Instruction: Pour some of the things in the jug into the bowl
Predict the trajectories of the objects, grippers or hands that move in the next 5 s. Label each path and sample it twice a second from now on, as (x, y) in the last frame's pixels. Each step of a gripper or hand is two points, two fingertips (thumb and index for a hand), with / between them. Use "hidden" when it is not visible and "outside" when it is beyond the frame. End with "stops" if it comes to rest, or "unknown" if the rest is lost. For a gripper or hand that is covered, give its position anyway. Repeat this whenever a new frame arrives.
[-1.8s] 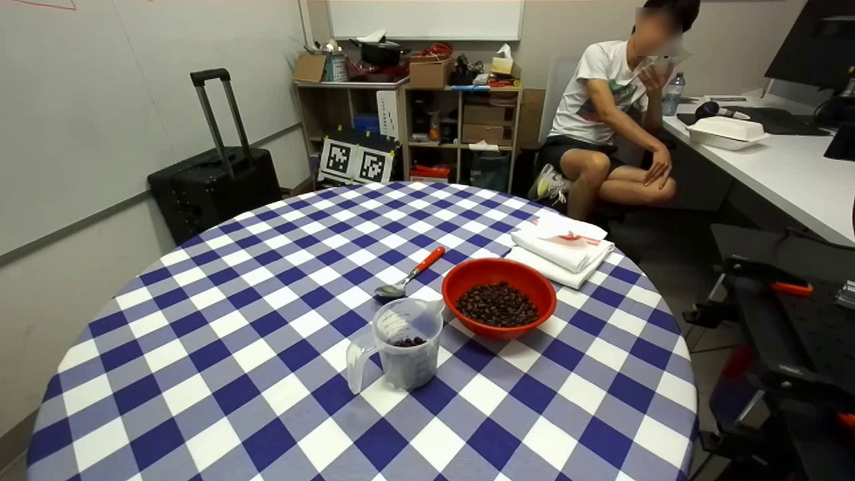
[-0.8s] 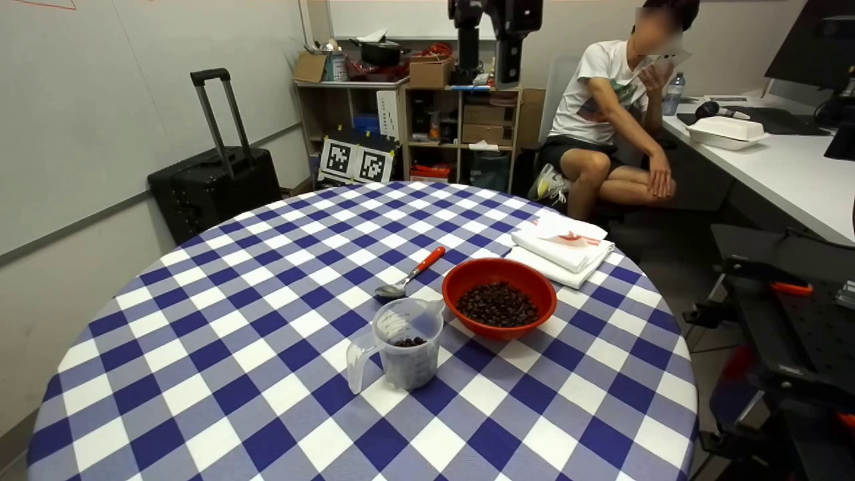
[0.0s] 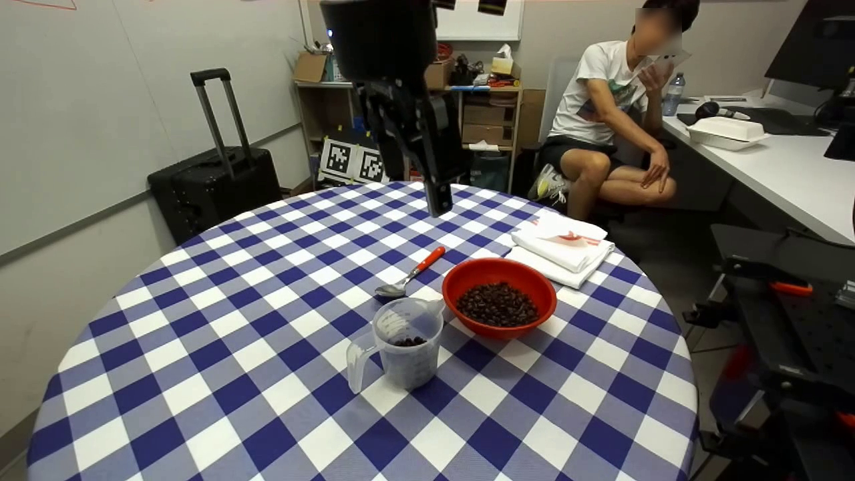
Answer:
clear plastic measuring jug: (402, 345) (402, 345) (402, 345) (402, 345) (402, 345) (402, 345) (400, 341) (391, 329) (398, 297) (414, 254) (475, 242)
portion of dark coffee beans: (410, 361) (410, 361) (410, 361) (410, 361) (410, 361) (410, 361) (409, 357) (400, 348) (405, 318) (420, 278) (482, 269)
human hand on the left: (645, 178)/(644, 187) (648, 169)/(652, 179) (651, 160)/(661, 171) (641, 141)/(653, 149) (624, 117)/(633, 118) (606, 92)/(614, 86) (603, 87)/(611, 80) stops
human hand on the right: (672, 63)/(651, 65) (670, 64)/(649, 67) (669, 65)/(647, 68) (657, 71)/(638, 73) (640, 79)/(623, 80) (622, 88)/(608, 88) stops
gripper: (395, 174)/(438, 211) (358, 218)/(396, 260) (338, 260)/(372, 304) (344, 310)/(381, 358) (346, 323)/(383, 371) (352, 331)/(375, 362) (364, 342)/(374, 356) (357, 337)/(367, 350) (337, 286)/(348, 297) (364, 234)/(378, 239) (444, 228)/(466, 227)

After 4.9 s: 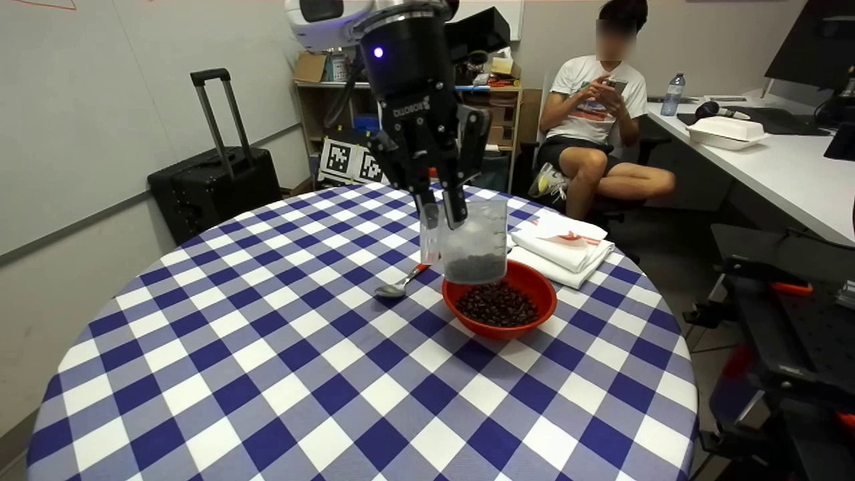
clear plastic measuring jug: (469, 242) (516, 241) (541, 234) (525, 235) (509, 237) (495, 231) (484, 219) (479, 216) (480, 207) stops
portion of dark coffee beans: (476, 269) (519, 272) (544, 263) (528, 264) (513, 265) (498, 259) (484, 249) (478, 245) (480, 236) (485, 241) (490, 285)
human hand on the left: (600, 86)/(608, 79) (617, 63)/(624, 55) (615, 69)/(620, 61) (616, 65)/(620, 56) (617, 61)/(621, 51) (627, 53)/(634, 42) (644, 43)/(655, 28) (625, 88)/(633, 86) (607, 158)/(614, 169) (603, 184)/(616, 191) (601, 183)/(611, 191)
human hand on the right: (616, 88)/(601, 87) (620, 92)/(606, 92) (620, 92)/(605, 92) (622, 92)/(607, 91) (623, 91)/(609, 89) (626, 91)/(611, 90) (630, 92)/(614, 92) (638, 78)/(624, 80) (645, 68)/(628, 74) stops
gripper: (434, 228)/(455, 227) (488, 222)/(512, 219) (517, 208)/(541, 202) (519, 212)/(542, 206) (489, 214)/(511, 207) (474, 203)/(495, 196) (464, 191)/(484, 184) (460, 191)/(481, 183) (464, 180)/(485, 173) (468, 175)/(489, 168) (471, 181)/(492, 174)

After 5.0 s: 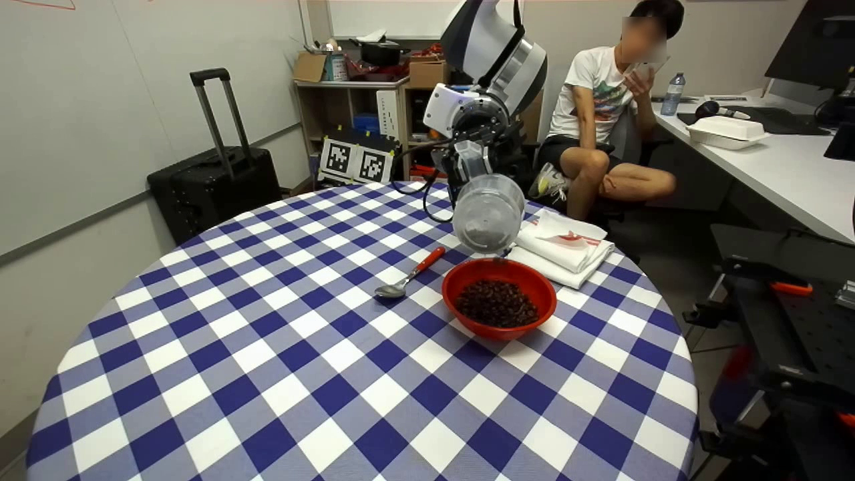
clear plastic measuring jug: (486, 207) (483, 210) (474, 221) (462, 229) (456, 227) (450, 225) (439, 235) (427, 251) (414, 266) (403, 296) (388, 320)
gripper: (471, 181)/(492, 174) (469, 181)/(490, 174) (458, 193)/(478, 187) (444, 215)/(462, 210) (435, 229)/(451, 227) (426, 212)/(441, 213) (414, 218)/(430, 220) (394, 231)/(411, 234) (383, 258)/(401, 262) (371, 297)/(388, 303) (356, 326)/(373, 334)

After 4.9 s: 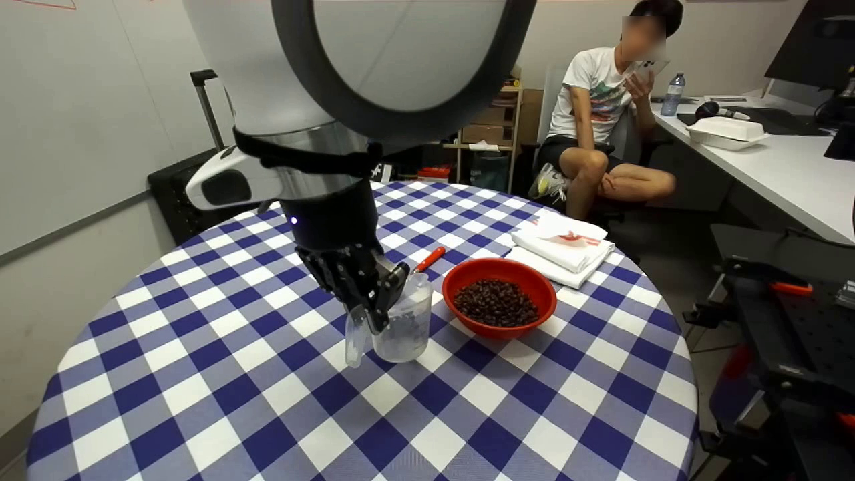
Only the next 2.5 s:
clear plastic measuring jug: (394, 319) (372, 323) (367, 318) stops
gripper: (361, 321)/(378, 328) (338, 328)/(353, 339) (332, 320)/(357, 338) (321, 272)/(365, 308) (359, 184)/(385, 219) (452, 124)/(460, 151)

